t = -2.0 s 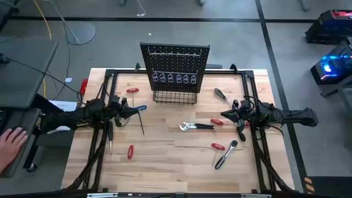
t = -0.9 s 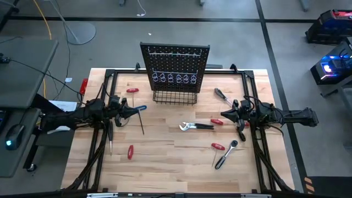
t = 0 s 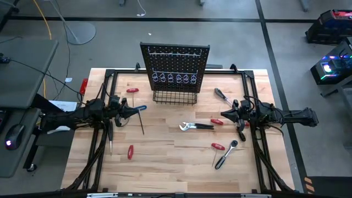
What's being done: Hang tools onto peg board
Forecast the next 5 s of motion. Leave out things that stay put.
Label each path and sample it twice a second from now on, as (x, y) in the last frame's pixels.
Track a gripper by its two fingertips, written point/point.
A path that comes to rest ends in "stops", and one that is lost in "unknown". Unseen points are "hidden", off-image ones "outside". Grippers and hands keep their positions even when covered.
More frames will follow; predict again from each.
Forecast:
robot's left gripper: (139, 112)/(139, 112) (139, 112)/(139, 112) (139, 112)/(139, 112) (139, 112)/(139, 112) (139, 112)/(139, 112) (139, 111)/(139, 111) (139, 109)/(139, 109) (140, 109)/(140, 110) (139, 110)/(138, 111) (135, 108)/(134, 110) (145, 105)/(144, 108)
robot's right gripper: (220, 114)/(220, 114) (220, 114)/(220, 114) (220, 114)/(220, 114) (222, 106)/(222, 106) (231, 86)/(231, 86) (191, 108)/(191, 108) (211, 119)/(218, 117) (214, 116)/(221, 116) (216, 120)/(216, 120) (216, 124)/(217, 124) (212, 117)/(212, 117)

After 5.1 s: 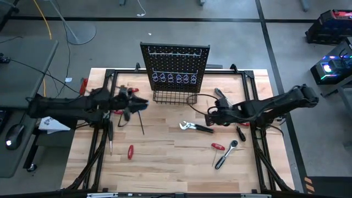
red T-handle hex key: (217, 120) (191, 106) (185, 101) (179, 101) (179, 101) (179, 97) (171, 82) (169, 73) (172, 74) (176, 75) (181, 75)
robot's left gripper: (150, 101)/(150, 105) (178, 90)/(179, 97) (185, 87)/(186, 94) (185, 88)/(185, 93) (183, 88)/(183, 88) (182, 85)/(182, 85) (171, 70)/(171, 70) (167, 55)/(167, 55) (171, 58)/(171, 58) (173, 60)/(173, 60) (176, 62)/(176, 62)
robot's right gripper: (206, 115)/(206, 115) (191, 100)/(191, 100) (183, 96)/(183, 96) (176, 97)/(176, 97) (178, 95)/(178, 95) (177, 97)/(180, 91) (182, 100)/(185, 92) (178, 88)/(184, 79) (177, 84)/(183, 75) (175, 81)/(182, 73) (177, 77)/(180, 74)

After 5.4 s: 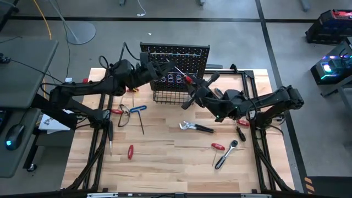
red T-handle hex key: (184, 76) (203, 84) (196, 105) (187, 110) (185, 110) (184, 110) (169, 96) (144, 72) (147, 69) (149, 67) (152, 67)
robot's left gripper: (176, 60)/(176, 60) (173, 76)/(174, 81) (178, 97)/(178, 107) (181, 112)/(181, 120) (183, 115)/(183, 119) (179, 117)/(179, 117) (166, 107)/(166, 107) (149, 76)/(149, 76) (152, 71)/(152, 71) (154, 68)/(154, 68) (156, 68)/(156, 68)
robot's right gripper: (186, 75)/(187, 74) (210, 81)/(211, 80) (189, 117)/(190, 116) (184, 116)/(184, 115) (184, 117)/(185, 116) (183, 118)/(184, 113) (192, 105)/(196, 97) (190, 99)/(196, 91) (189, 96)/(195, 89) stops

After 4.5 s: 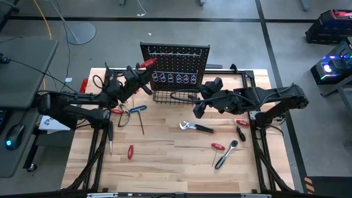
red T-handle hex key: (149, 67) (152, 67) (152, 67) (155, 72) (155, 77) stops
robot's left gripper: (154, 68)/(154, 68) (156, 68)/(156, 68) (155, 66)/(155, 66) (156, 67)/(157, 67) (156, 69)/(160, 72) (147, 72)/(152, 76) (149, 115)/(151, 119) (124, 155)/(123, 160) (133, 153)/(131, 159) (132, 147)/(131, 153) (132, 150)/(132, 150)

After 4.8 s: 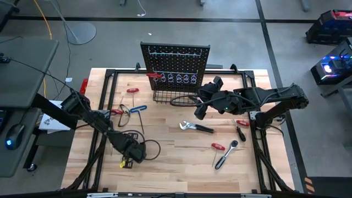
red T-handle hex key: (133, 152) (144, 149) (159, 152) (159, 152) hidden hidden hidden hidden (159, 145) hidden hidden
robot's left gripper: (130, 152)/(130, 152) (141, 145)/(141, 145) (145, 133)/(145, 133) (158, 147)/(161, 151) (151, 155)/(157, 159) (150, 150)/(155, 153) (153, 141)/(153, 141) (154, 137)/(154, 137) (156, 128)/(156, 128) (152, 145)/(152, 147) (153, 145)/(153, 153)
robot's right gripper: (190, 97)/(195, 88) (189, 104)/(194, 94) (188, 108)/(191, 99) (201, 110)/(206, 102) (204, 108)/(208, 100) (203, 108)/(208, 100) (202, 112)/(207, 105) (201, 119)/(207, 112) (185, 131)/(188, 123) (183, 146)/(184, 137) (193, 150)/(195, 141)

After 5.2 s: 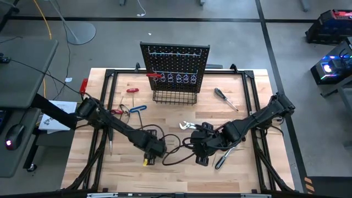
red T-handle hex key: hidden (162, 153) (167, 149) (172, 145) (171, 145) (174, 140) (166, 121) (161, 84) (161, 68) stops
robot's left gripper: (154, 144)/(154, 153) (157, 149)/(157, 150) (161, 146)/(161, 146) (171, 147)/(171, 147) (171, 148)/(171, 148) (175, 143)/(175, 143) (167, 127)/(167, 127) (163, 79)/(163, 79) (163, 67)/(163, 67) stops
robot's right gripper: (193, 151)/(195, 141) (198, 154)/(200, 145) (204, 152)/(207, 143) (195, 151)/(198, 142) (181, 149)/(179, 138) (180, 145)/(178, 134) (190, 125)/(192, 114) (199, 107)/(204, 97) (200, 104)/(205, 94) stops

